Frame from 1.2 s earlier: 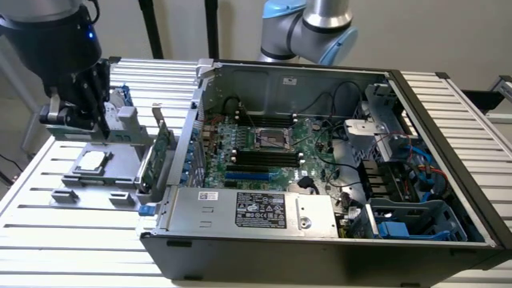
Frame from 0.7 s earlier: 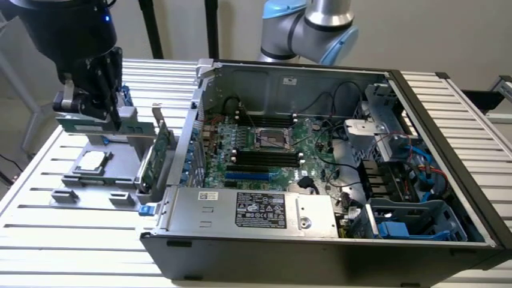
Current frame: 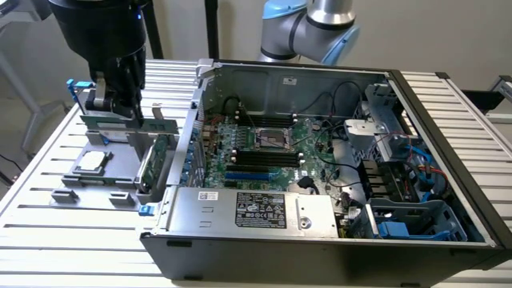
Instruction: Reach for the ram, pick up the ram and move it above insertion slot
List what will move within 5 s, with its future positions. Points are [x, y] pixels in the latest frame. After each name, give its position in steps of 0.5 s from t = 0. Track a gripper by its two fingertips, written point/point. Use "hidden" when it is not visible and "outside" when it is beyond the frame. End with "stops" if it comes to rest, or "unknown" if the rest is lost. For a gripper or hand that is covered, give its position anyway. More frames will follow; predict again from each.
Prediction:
green RAM module: [130, 125] [146, 124] [161, 123] [176, 123] [191, 123] [205, 123] [220, 122] [230, 119] [239, 116] [249, 112] [258, 109]
black robot gripper: [134, 127]/[137, 123] [150, 126]/[153, 122] [166, 126]/[168, 122] [181, 125]/[183, 121] [196, 125]/[198, 121] [211, 125]/[212, 121] [226, 125]/[227, 121] [236, 121]/[237, 117] [245, 117]/[246, 113] [255, 113]/[255, 109] [264, 110]/[265, 106]

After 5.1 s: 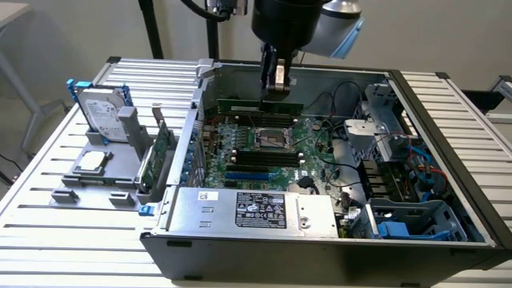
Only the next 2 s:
green RAM module: [260, 108] [263, 108] [267, 108] [270, 108] [274, 108]
black robot gripper: [266, 109]/[266, 105] [270, 109]/[270, 105] [273, 109]/[273, 105] [277, 109]/[276, 105] [280, 110]/[279, 106]

